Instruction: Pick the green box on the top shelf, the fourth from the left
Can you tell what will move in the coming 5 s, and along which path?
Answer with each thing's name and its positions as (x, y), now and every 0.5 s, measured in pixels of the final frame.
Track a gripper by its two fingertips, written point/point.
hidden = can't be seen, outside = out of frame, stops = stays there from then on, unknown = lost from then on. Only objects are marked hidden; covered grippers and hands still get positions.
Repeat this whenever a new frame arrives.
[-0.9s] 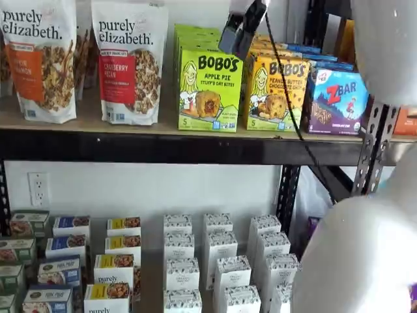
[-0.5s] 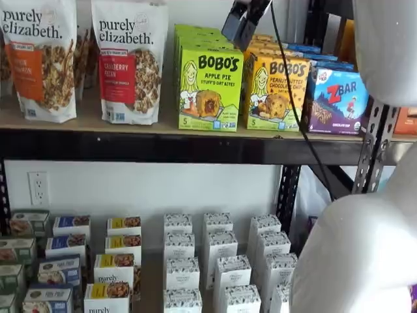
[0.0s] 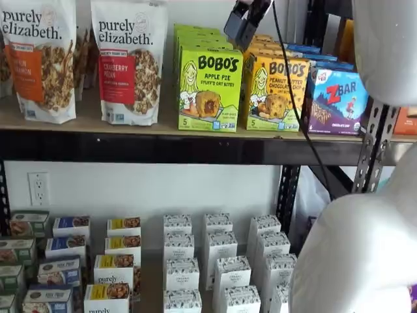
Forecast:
robot gripper: (241, 48)/(228, 35) (235, 48)/(224, 30) (234, 53)/(224, 36) (233, 62)/(224, 45) (234, 70)/(226, 52) (234, 75)/(227, 57) (234, 78)/(227, 59) (233, 78)/(226, 59) (231, 78)/(226, 59) (229, 79)/(226, 61) (228, 79)/(226, 63)

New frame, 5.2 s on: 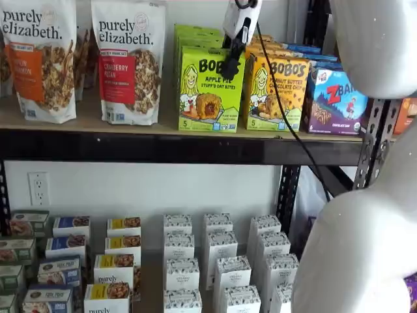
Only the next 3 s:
green Bobo's apple pie box: (211, 90) (210, 89) (210, 88) (210, 86) (213, 84) (219, 84) (225, 89)
robot gripper: (227, 78)/(225, 64) (226, 78)/(225, 65) (226, 77)/(225, 64) (226, 74)/(225, 61) (230, 71)/(229, 59) (236, 72)/(235, 59) (243, 77)/(242, 64)

